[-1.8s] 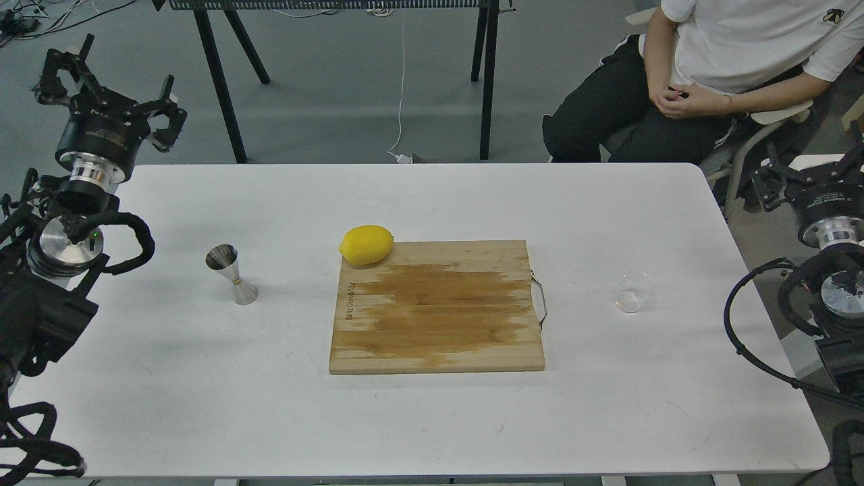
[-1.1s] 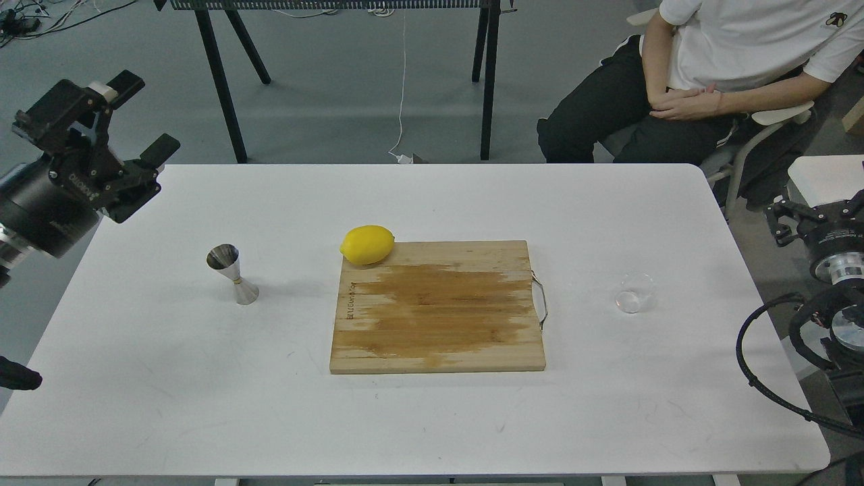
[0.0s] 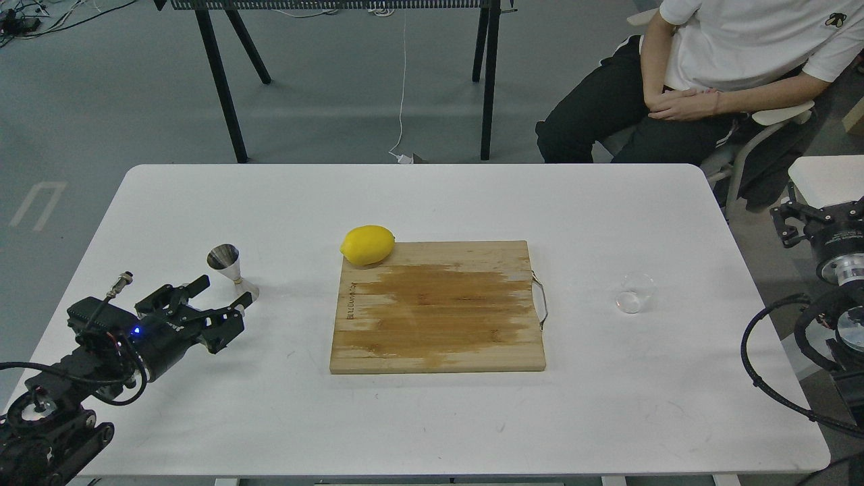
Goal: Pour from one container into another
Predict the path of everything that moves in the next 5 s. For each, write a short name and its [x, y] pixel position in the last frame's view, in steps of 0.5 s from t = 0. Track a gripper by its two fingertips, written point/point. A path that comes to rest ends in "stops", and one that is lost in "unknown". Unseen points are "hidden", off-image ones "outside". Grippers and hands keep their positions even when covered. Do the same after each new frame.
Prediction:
steel jigger: [234, 274] [234, 274] [235, 271] [264, 210] [368, 212] [435, 255] [446, 274] [440, 278] stops
robot's left gripper: [250, 300]/[211, 283] [266, 281]/[236, 271] [249, 276]/[245, 275] [259, 198]/[256, 197] [422, 233]/[421, 231] [443, 277]/[441, 274] [456, 286]/[448, 273] [458, 300]/[435, 268] [430, 302]/[407, 269] [356, 244]/[327, 223] [222, 47]/[240, 95]
robot's right gripper: outside/[797, 183] outside/[798, 186] outside/[798, 191] outside/[804, 194] outside/[823, 205] outside/[824, 206] outside/[821, 207] outside/[823, 206] outside/[823, 210] outside/[858, 205] outside/[833, 245]

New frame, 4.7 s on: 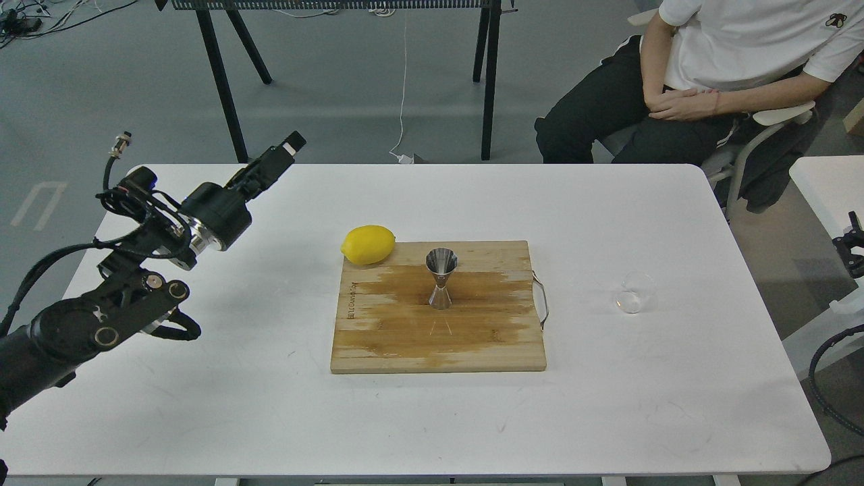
small clear glass cup: [635, 293] [635, 293] [635, 293] [635, 293] [635, 293] [634, 292] [622, 275] [579, 207] [530, 210] [481, 219] [466, 227]
robot's left gripper: [310, 155]/[284, 162] [163, 43]/[204, 94] [152, 52]/[206, 98] [151, 53]/[206, 99] [144, 53]/[200, 99] [143, 53]/[198, 100] [137, 51]/[193, 97] [128, 49]/[184, 95] stops
robot's right gripper: outside/[862, 209] [853, 252]/[780, 264] [753, 291]/[690, 299] [685, 311]/[631, 321] [667, 297]/[617, 307] [646, 291]/[619, 296] [632, 277]/[613, 280] [590, 194]/[571, 206] [514, 179]/[501, 197] [482, 197]/[474, 216] [468, 204]/[463, 223]

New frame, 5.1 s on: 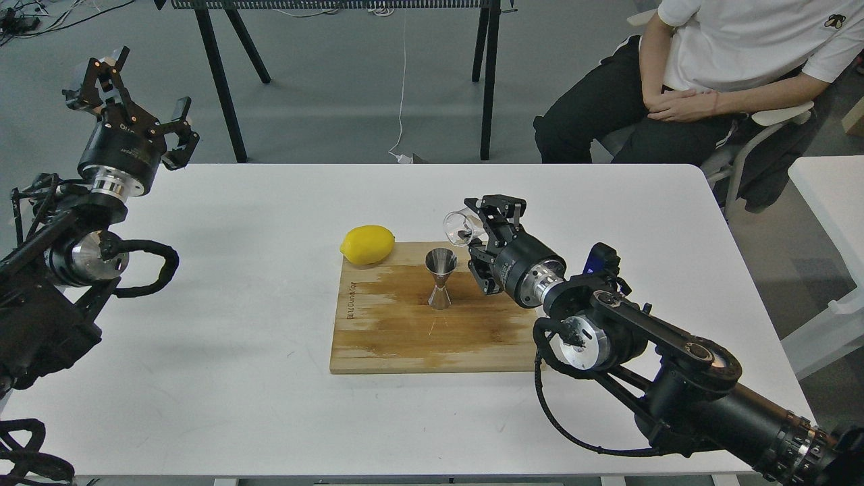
small clear glass cup: [464, 228] [450, 236] [447, 239] [449, 235] [452, 232] [447, 235] [446, 227] [451, 218] [458, 209] [541, 182] [630, 200]
robot's left gripper: [127, 52]/[184, 98] [128, 53]/[184, 99] [127, 53]/[184, 99] [127, 53]/[183, 99] [126, 53]/[183, 99] [123, 53]/[180, 99] [122, 55]/[179, 100] [121, 55]/[178, 101] [119, 55]/[177, 100] [93, 58]/[159, 100] [114, 71]/[178, 110]
robot's right gripper: [467, 205]/[463, 223] [453, 211]/[452, 229] [449, 215]/[450, 232] [451, 213]/[453, 229] [455, 207]/[458, 223] [447, 209]/[452, 224] [441, 208]/[448, 221] [436, 208]/[446, 218] [446, 196]/[456, 206] [564, 157]/[554, 175] [642, 187]/[622, 199]

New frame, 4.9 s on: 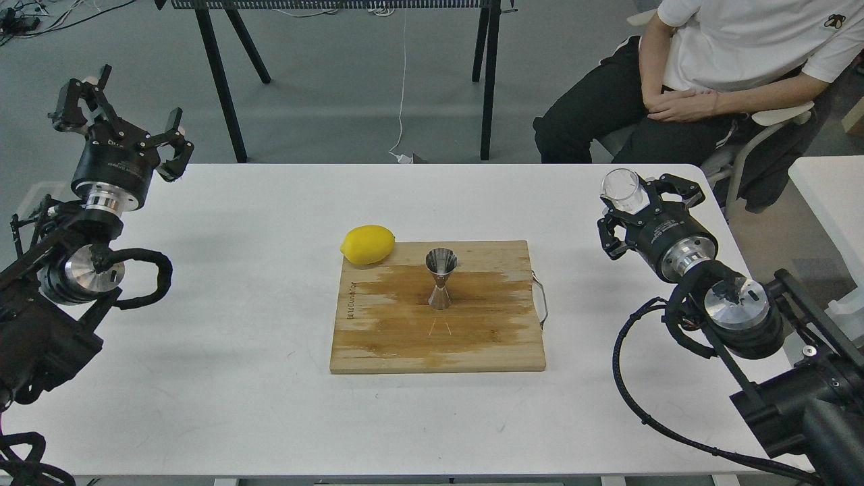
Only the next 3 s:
small clear glass cup: [624, 192] [660, 236] [636, 275] [636, 279] [635, 283] stops
robot's right gripper: [632, 178]/[612, 192] [665, 232]/[643, 237] [648, 271]/[615, 275] [639, 274]/[622, 276] [654, 278]/[613, 284] [660, 279]/[611, 286] [670, 213]/[615, 228]

